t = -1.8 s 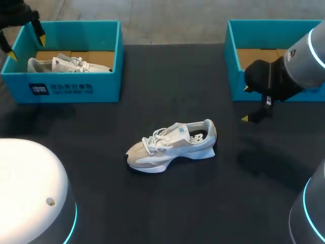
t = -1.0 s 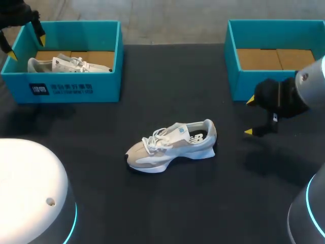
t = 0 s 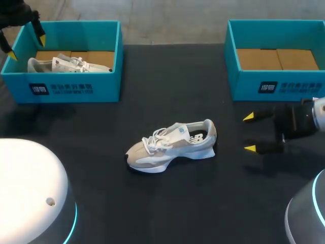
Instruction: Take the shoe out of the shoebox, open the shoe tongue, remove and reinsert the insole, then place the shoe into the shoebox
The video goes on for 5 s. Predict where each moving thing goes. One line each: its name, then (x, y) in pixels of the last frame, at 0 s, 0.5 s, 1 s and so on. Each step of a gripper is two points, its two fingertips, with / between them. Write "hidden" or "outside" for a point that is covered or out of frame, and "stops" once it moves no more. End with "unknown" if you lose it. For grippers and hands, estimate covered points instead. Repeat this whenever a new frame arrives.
robot's right gripper: (246, 148)/(245, 123) (244, 149)/(243, 124) (243, 148)/(242, 124) (237, 145)/(236, 122) (229, 146)/(227, 123) (222, 145)/(217, 122) (212, 148)/(206, 126) (202, 152)/(198, 130) (200, 152)/(197, 133) (198, 157)/(198, 138) (196, 161)/(198, 142)

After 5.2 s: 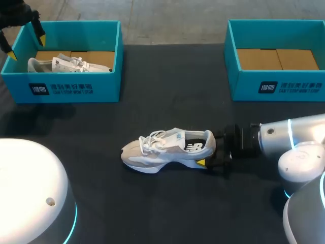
robot's left gripper: (40, 46)/(16, 58) (40, 46)/(16, 58) (40, 46)/(16, 58) (53, 54)/(39, 71) (69, 58)/(70, 78) (67, 60)/(71, 79) (75, 82)/(93, 97) (87, 104)/(115, 109) (99, 116)/(128, 120) (109, 119)/(138, 120) (131, 132)/(160, 133)

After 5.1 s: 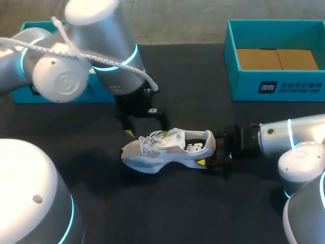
robot's left gripper: (136, 133)/(164, 133) (152, 135)/(179, 135) (162, 136)/(189, 137) (162, 137)/(190, 140) (161, 139)/(188, 143) (155, 140)/(182, 143) (155, 141)/(171, 142) (151, 136)/(152, 136) (127, 143)/(128, 142) (124, 152)/(127, 151) (117, 152)/(140, 146)

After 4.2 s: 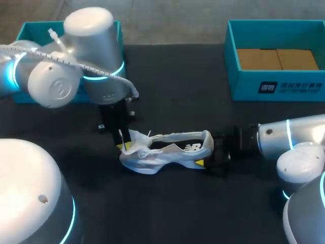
robot's left gripper: (124, 147)/(125, 147) (121, 153)/(132, 150) (116, 148)/(143, 141) (126, 131)/(154, 132) (137, 120)/(159, 131) (147, 111)/(158, 131) (157, 110)/(154, 132) (172, 123)/(172, 135) (181, 133)/(181, 133) (183, 136)/(183, 136) (191, 141)/(191, 142)

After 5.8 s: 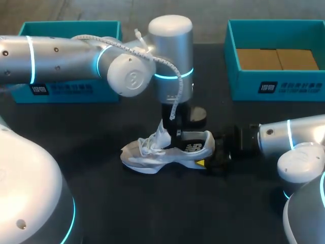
black and blue insole: (172, 150) (172, 151) (173, 151) (173, 151) (173, 151) (173, 148) (173, 144) (178, 142) (183, 141) (187, 141) (190, 142)
robot's left gripper: (177, 153)/(177, 154) (177, 152)/(176, 162) (179, 151)/(178, 161) (179, 155)/(179, 159) (178, 155)/(178, 156) (176, 150)/(176, 150) (171, 146)/(171, 146) (180, 141)/(180, 141) (188, 138)/(188, 138) (190, 135)/(188, 142) (190, 142)/(188, 151)

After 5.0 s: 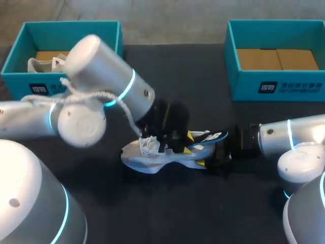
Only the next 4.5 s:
black and blue insole: (190, 142) (190, 142) (190, 142) (190, 142) (190, 140) (193, 136) (201, 126) (208, 118) (213, 114) (214, 115)
robot's left gripper: (190, 142)/(188, 151) (193, 145)/(193, 154) (192, 142)/(193, 152) (194, 141)/(195, 150) (197, 142)/(197, 144) (199, 137)/(199, 138) (205, 125)/(205, 126) (217, 115)/(217, 117) (218, 112)/(218, 114) (222, 109)/(222, 110)

